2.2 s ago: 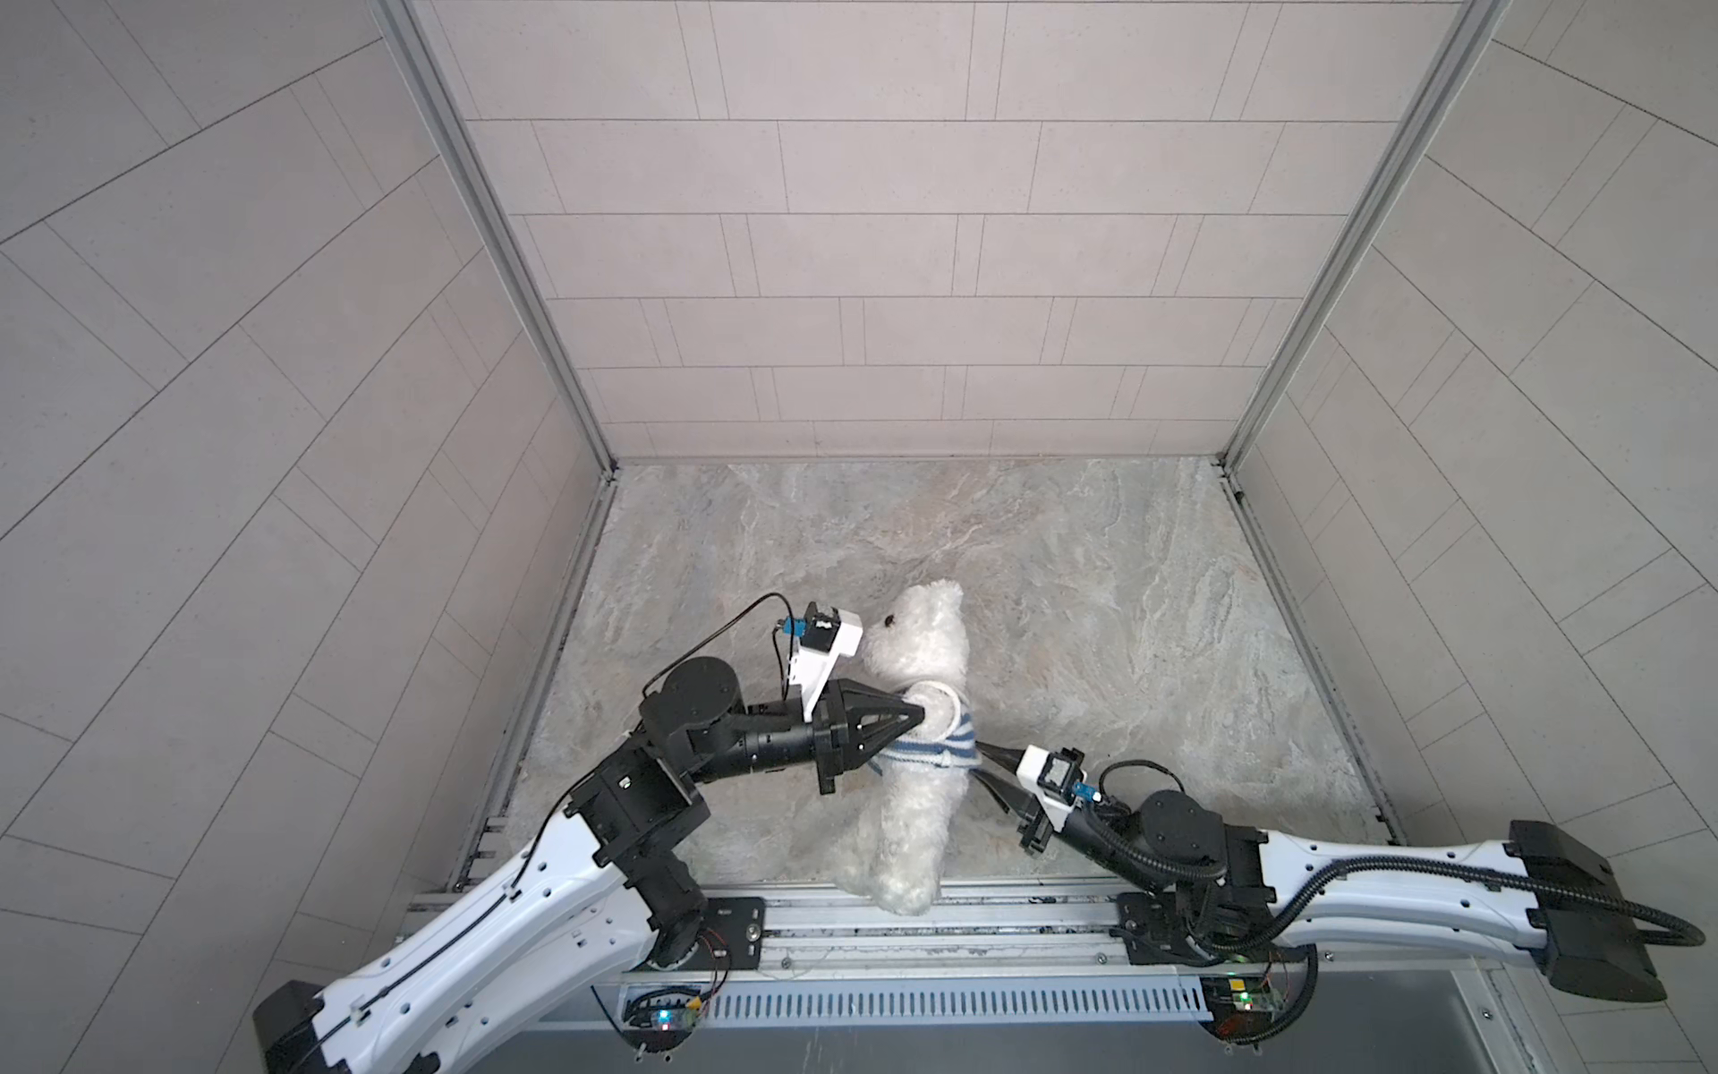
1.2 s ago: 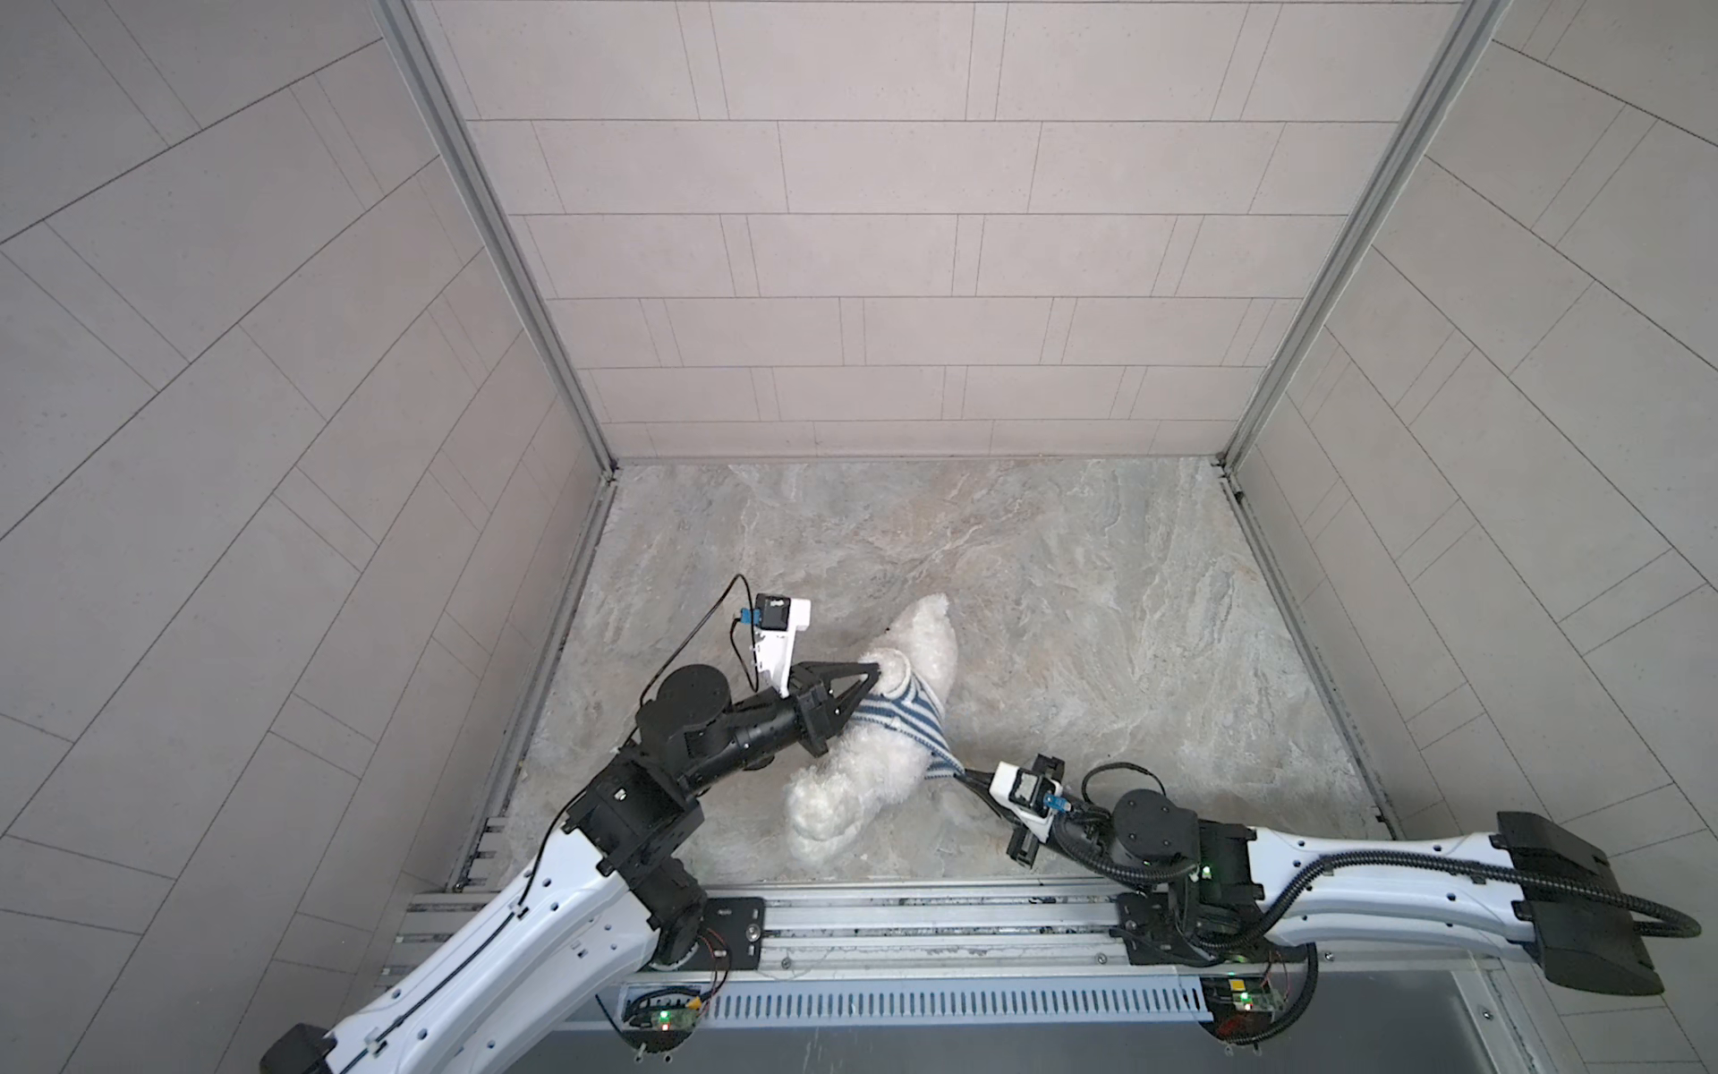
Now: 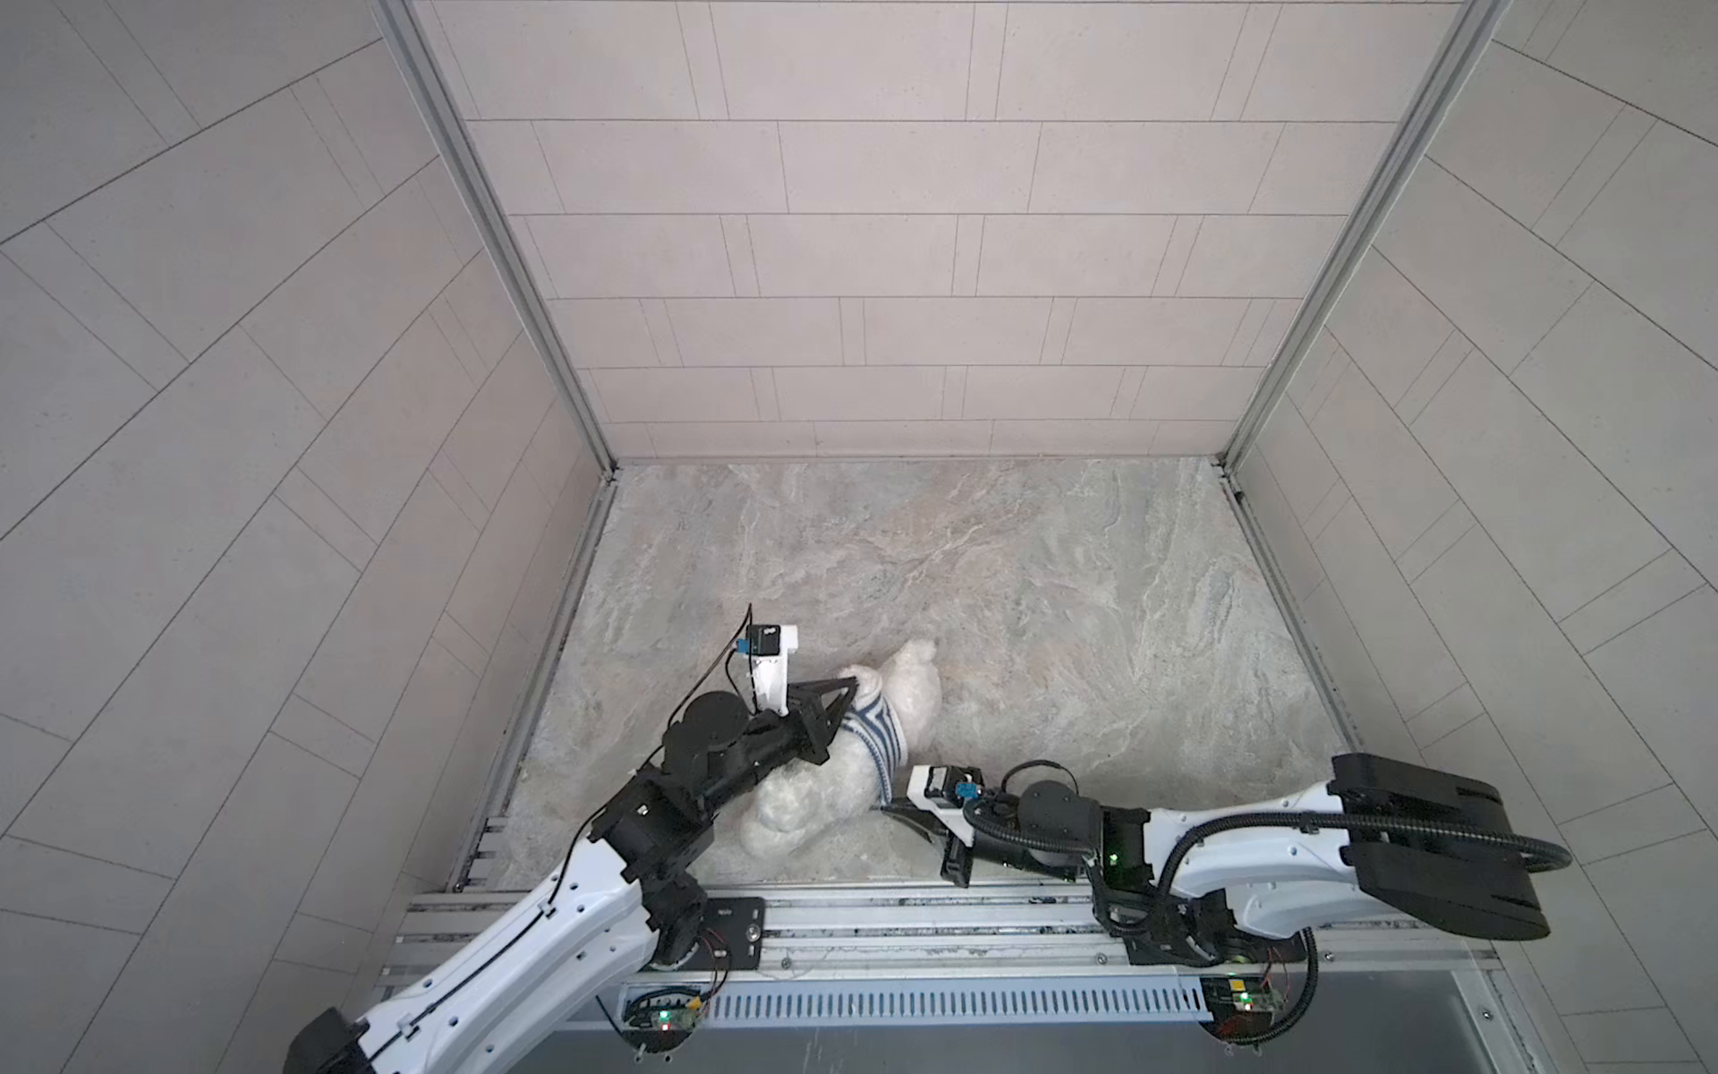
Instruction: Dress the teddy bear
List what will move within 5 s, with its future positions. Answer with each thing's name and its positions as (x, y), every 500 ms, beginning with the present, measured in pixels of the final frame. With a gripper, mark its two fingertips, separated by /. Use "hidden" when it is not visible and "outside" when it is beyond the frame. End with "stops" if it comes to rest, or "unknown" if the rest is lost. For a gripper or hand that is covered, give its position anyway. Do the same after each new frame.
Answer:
blue and white striped sweater: (872, 738) (869, 748) (868, 743) (869, 738) (853, 722) (838, 706) (862, 717) (878, 720) stops
left gripper: (856, 679)/(856, 687) (858, 685)/(858, 693) (858, 686)/(858, 694) (864, 691)/(861, 700) (849, 684)/(847, 693) (835, 677)/(832, 687) (889, 700)/(886, 711) (915, 709)/(913, 720) (921, 699)/(920, 712) (868, 688)/(863, 708) (863, 716)/(860, 732)
right gripper: (878, 811)/(883, 803) (860, 821)/(865, 815) (878, 813)/(883, 805) (894, 795)/(901, 785) (919, 772)/(938, 748) (945, 749)/(974, 712) (1008, 717)/(1050, 688) (1001, 720)/(1050, 690) (979, 726)/(1025, 699) (936, 710)/(983, 681) (915, 714)/(953, 689)

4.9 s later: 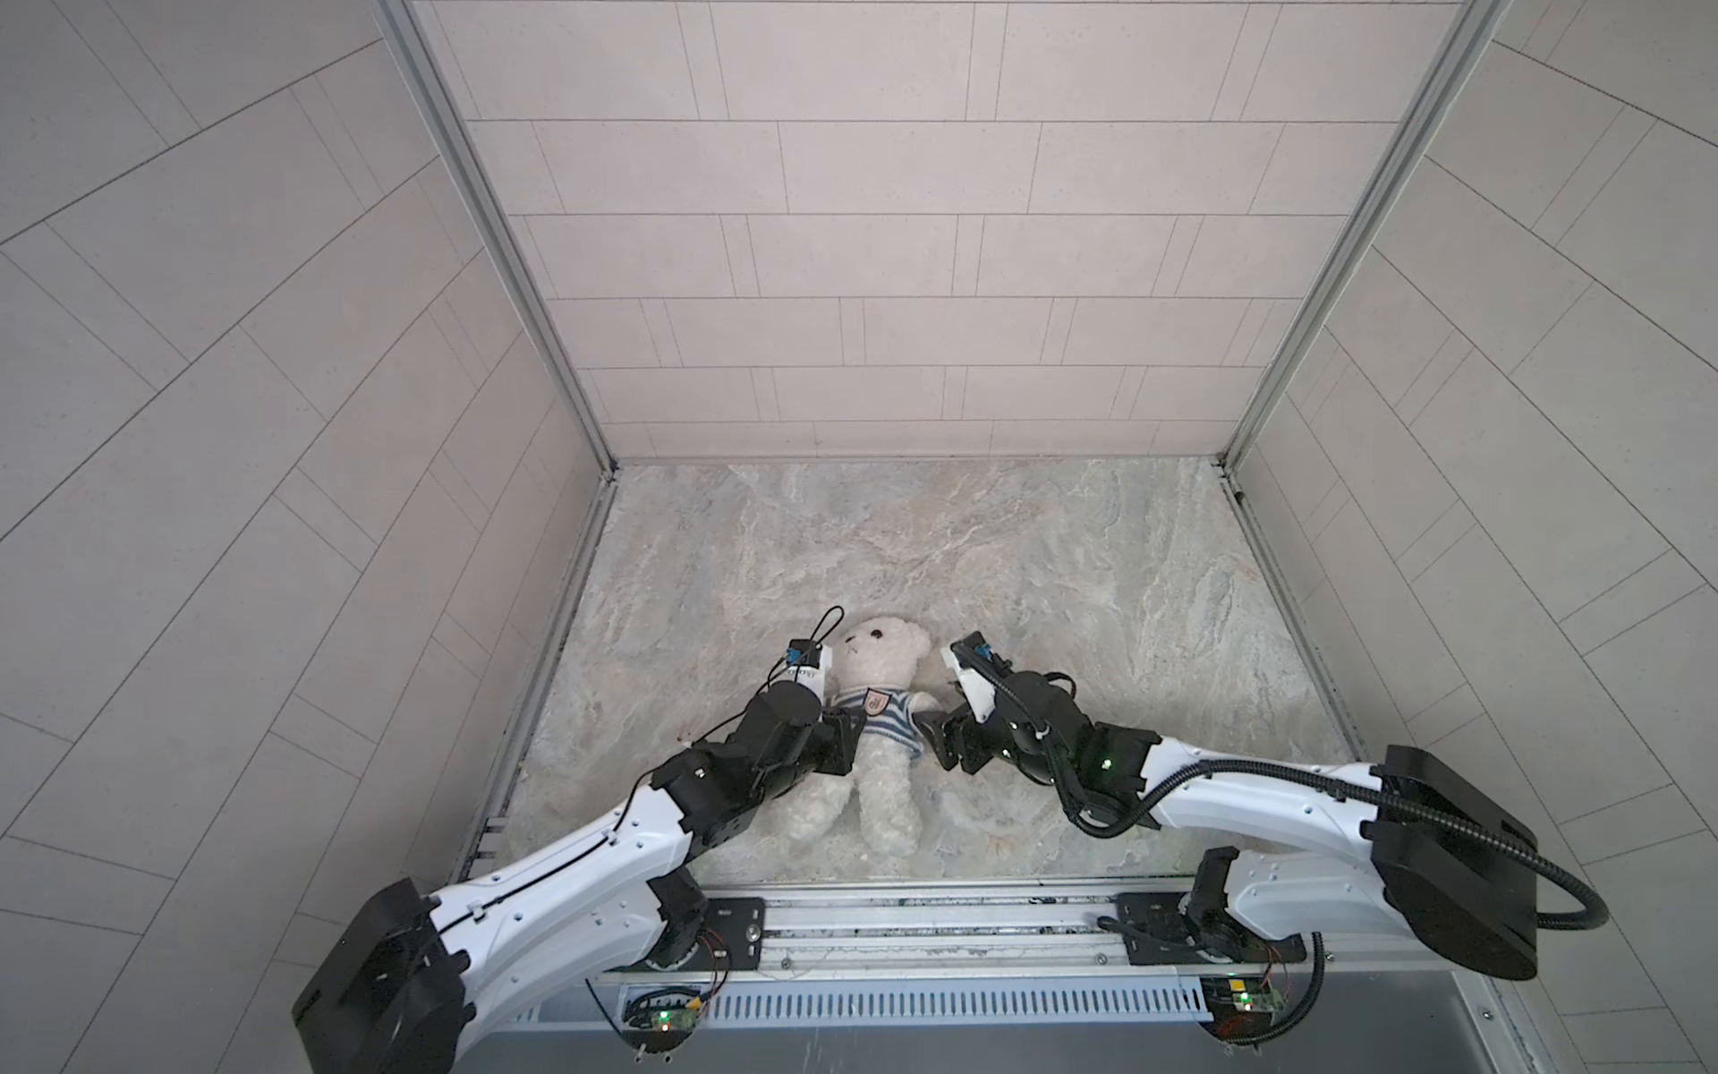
white teddy bear: (872, 736) (877, 736) (884, 738) (888, 741) (894, 742) (901, 743) stops
blue and white striped sweater: (878, 717) (878, 724) (882, 729) (885, 732) (892, 734) (900, 735) (906, 737) stops
left gripper: (862, 712)/(859, 728) (866, 736)/(863, 748) (869, 750)/(867, 758) (870, 758)/(867, 768) (884, 761)/(883, 771) (902, 762)/(903, 773) (914, 763)/(917, 774) stops
right gripper: (913, 714)/(953, 687) (924, 714)/(955, 696) (941, 723)/(966, 705) (951, 727)/(973, 710) (957, 729)/(979, 713) (961, 730)/(984, 716) (964, 728)/(989, 712) (966, 723)/(990, 700) (963, 731)/(983, 714) (983, 740)/(1002, 724) (980, 737)/(1009, 716)

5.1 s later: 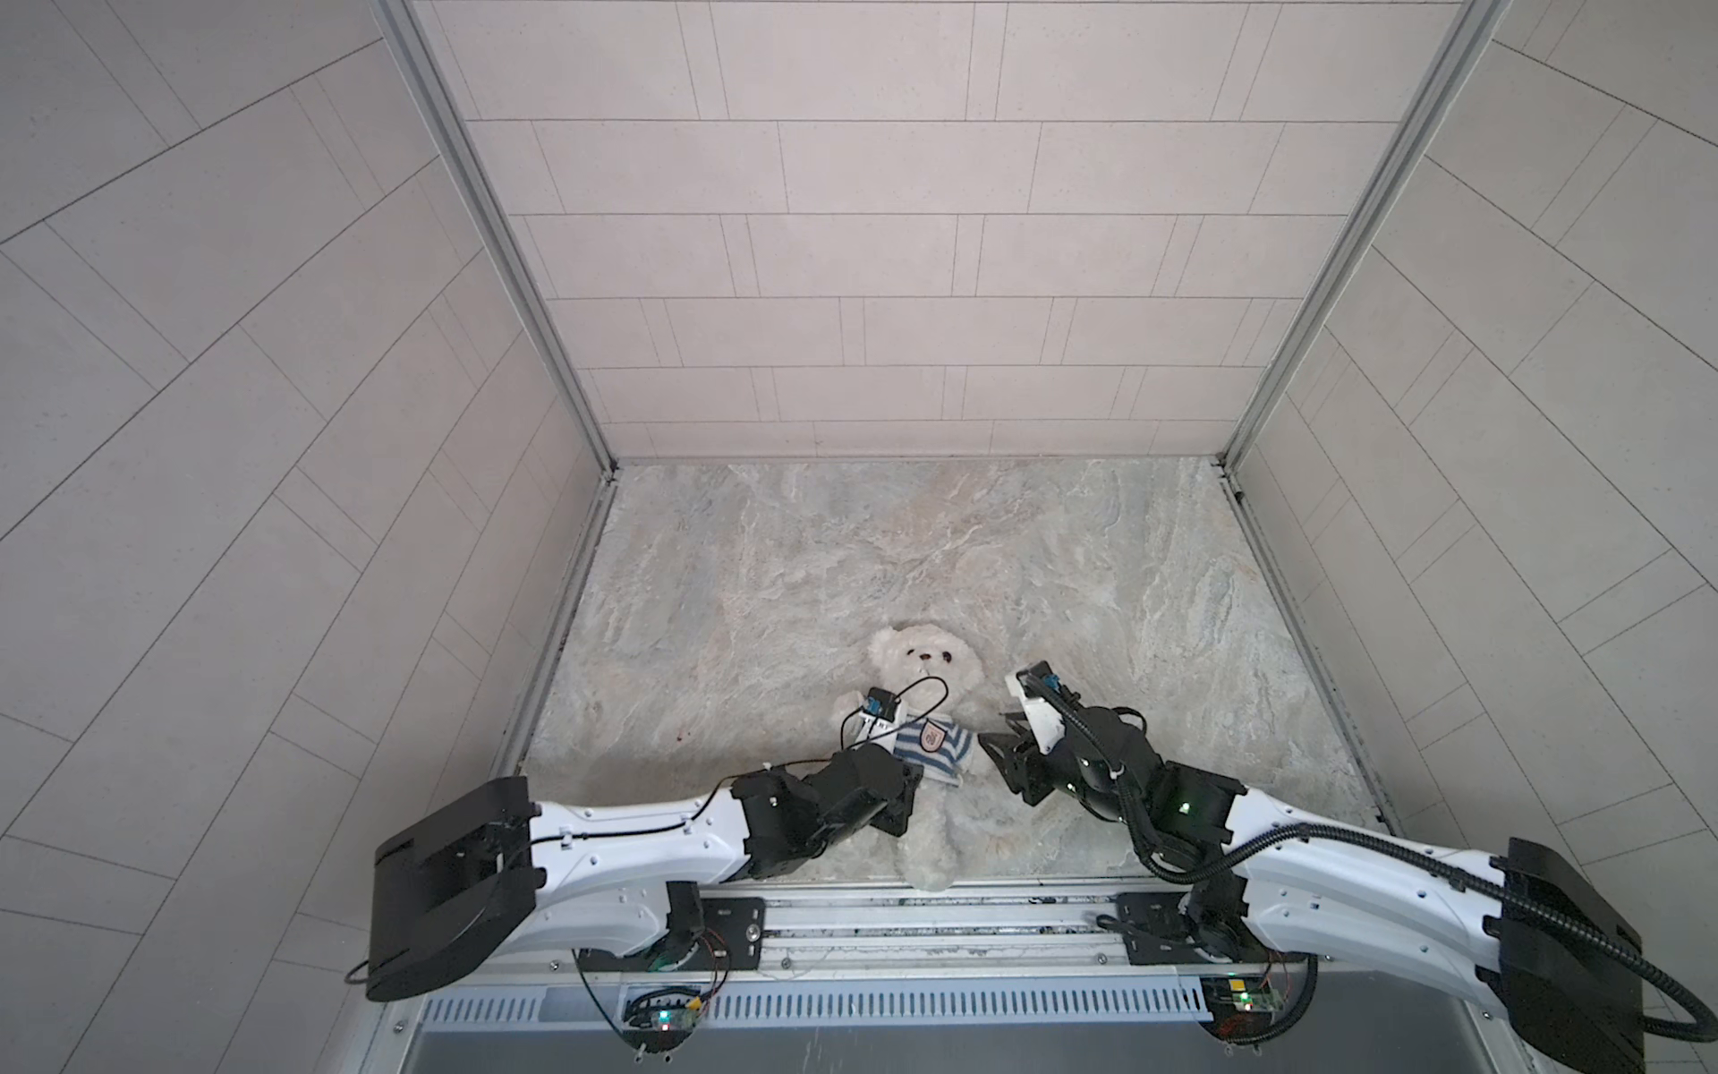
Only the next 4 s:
left gripper: (915, 765)/(918, 776) (897, 733)/(902, 744) (904, 726)/(910, 737) (916, 739)/(926, 750) (904, 719)/(928, 724) (778, 672)/(843, 651) (663, 661)/(760, 630) (643, 634)/(731, 611) (653, 609)/(735, 594)
right gripper: (977, 736)/(1009, 714) (969, 752)/(1004, 725) (970, 745)/(1008, 722) (991, 725)/(1032, 705) (1037, 695)/(1086, 684) (1091, 656)/(1157, 663) (1127, 635)/(1200, 640) (1124, 629)/(1199, 629) (1120, 619)/(1193, 619)

